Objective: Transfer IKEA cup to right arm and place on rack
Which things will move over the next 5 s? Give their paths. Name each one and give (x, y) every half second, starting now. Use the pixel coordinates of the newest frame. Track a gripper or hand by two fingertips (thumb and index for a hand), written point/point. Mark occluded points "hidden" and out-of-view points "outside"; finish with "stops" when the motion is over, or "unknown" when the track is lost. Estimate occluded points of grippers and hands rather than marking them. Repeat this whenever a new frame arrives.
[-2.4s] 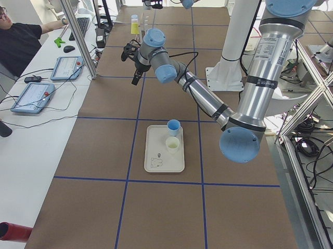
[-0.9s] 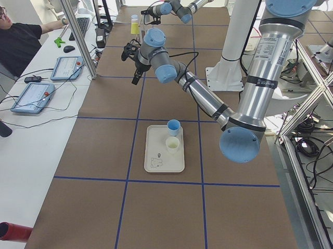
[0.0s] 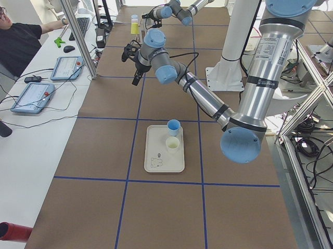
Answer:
cream cup: (173, 145) (173, 145) (173, 145) (173, 145) (173, 145) (173, 145) (173, 145) (173, 145) (172, 144) (172, 144) (152, 135)
robot's left gripper: (134, 84)/(140, 71) (134, 84)/(140, 71) (134, 85)/(140, 72) (137, 98)/(144, 86) (143, 116)/(149, 104) (154, 140)/(160, 126) (161, 151)/(167, 138) (164, 153)/(168, 142) (167, 149)/(169, 146) (169, 148)/(170, 147) (154, 145)/(155, 145)
robot's right gripper: (149, 17)/(143, 18) (148, 15)/(141, 17) (144, 10)/(135, 9) (149, 21)/(140, 15) (155, 28)/(147, 20) (160, 32)/(152, 26) (160, 32)/(153, 26) (160, 33)/(153, 26) (161, 33)/(153, 27) (161, 33)/(153, 27) (162, 39)/(153, 34)

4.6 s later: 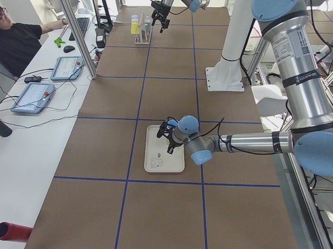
cream cup: (172, 144) (148, 134) hidden hidden hidden hidden hidden hidden hidden hidden hidden
robot's left gripper: (169, 148)/(169, 147) (150, 142)/(151, 142) (135, 98)/(135, 97) (151, 56)/(151, 55) (160, 47)/(161, 46) (164, 43)/(164, 42) (167, 43)/(167, 43) (167, 45)/(167, 44) (167, 46)/(167, 45) (167, 46)/(168, 45) (167, 47)/(167, 40)
robot's right gripper: (161, 34)/(153, 27) (162, 40)/(153, 35) (166, 45)/(156, 41) (170, 46)/(158, 43) (174, 47)/(162, 44) (175, 46)/(163, 43) (175, 45)/(163, 42) (175, 45)/(163, 42) (175, 46)/(163, 43) (173, 46)/(164, 44) (172, 46)/(163, 43)

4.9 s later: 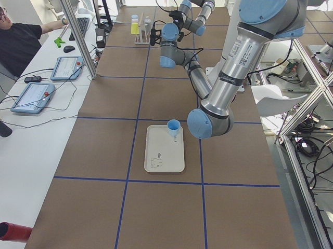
cream cup: hidden hidden hidden (145, 21) (144, 11) (144, 14) (145, 17) (145, 20) (146, 22) (146, 24) (147, 27)
robot's left gripper: (168, 45)/(168, 44) (160, 53)/(162, 39) (143, 72)/(148, 59) (133, 90)/(141, 79) stops
robot's right gripper: (173, 46)/(164, 44) (166, 44)/(158, 41) (156, 39)/(148, 34) (147, 23)/(140, 18) (145, 9)/(139, 8) (146, 11)/(140, 11) (147, 14)/(142, 13) (147, 15)/(142, 15) (148, 17)/(142, 17) stops

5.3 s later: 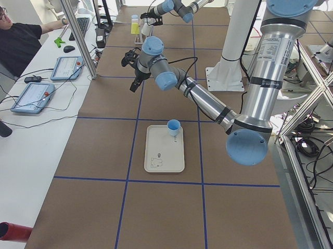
blue cup: (174, 128) (174, 128) (174, 128) (174, 128) (174, 128) (174, 128) (174, 128) (173, 128) (169, 127) (166, 127) hidden
robot's left gripper: (133, 91)/(142, 79) (134, 95)/(143, 84) (133, 100)/(141, 89) (143, 113)/(150, 102) (158, 127)/(164, 115) (160, 135)/(166, 123) (167, 137)/(172, 125) (170, 135)/(173, 128) (169, 132)/(170, 132) (155, 126)/(155, 126) (147, 91)/(147, 91)
robot's right gripper: (149, 18)/(141, 19) (147, 19)/(138, 17) (152, 27)/(144, 19) (158, 33)/(151, 25) (164, 36)/(157, 30) (164, 37)/(157, 31) (165, 37)/(157, 31) (165, 38)/(157, 32) (166, 38)/(158, 32) (166, 42)/(157, 37) (167, 48)/(157, 45)

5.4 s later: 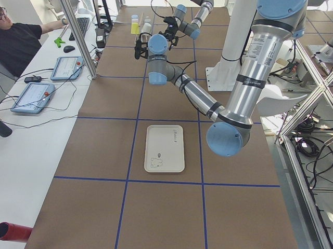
blue cup: hidden hidden hidden hidden hidden hidden hidden hidden (146, 12) (147, 9) (149, 3)
human hand: (68, 23)/(71, 21) (68, 23)/(71, 21) (68, 23)/(71, 21) (68, 23)/(71, 21) (68, 23)/(71, 21) (68, 23)/(71, 21) (67, 23)/(71, 21) (66, 24)/(70, 22) (66, 24)/(69, 24) (58, 28)/(61, 29) (47, 34)/(50, 36)
robot's left gripper: (153, 61)/(153, 61) (166, 47)/(166, 47) (164, 46)/(164, 46) (162, 48)/(162, 48) (163, 49)/(163, 49) (163, 49)/(163, 49) (161, 53)/(162, 44) (146, 70)/(149, 56) (127, 98)/(135, 86) (122, 110)/(132, 99) (122, 110)/(132, 99)
robot's right gripper: (169, 50)/(158, 47) (169, 50)/(158, 46) (170, 50)/(159, 46) (171, 50)/(159, 46) (171, 50)/(160, 46) (170, 50)/(161, 47) (167, 50)/(159, 47) (156, 45)/(149, 40) (150, 20)/(143, 15) outside outside

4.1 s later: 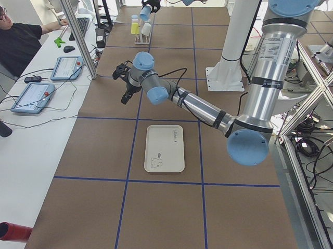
blue cup: (146, 12) (148, 7) (149, 2) (148, 8) (147, 11) (147, 13) (147, 14) (148, 15) (148, 16) (148, 18) (147, 20)
human hand: (66, 24)/(69, 24) (55, 30)/(58, 31) (44, 35)/(47, 38) (40, 41)/(41, 46) (39, 42)/(41, 47) (41, 42)/(43, 47) (44, 42)/(46, 47) (46, 43)/(48, 47) stops
robot's right gripper: (149, 12)/(142, 8) outside outside (151, 6)/(145, 6) (150, 8)/(144, 8) (150, 9)/(144, 9) (151, 10)/(145, 10) (151, 11)/(145, 11) (151, 11)/(145, 12) (150, 11)/(142, 11) outside

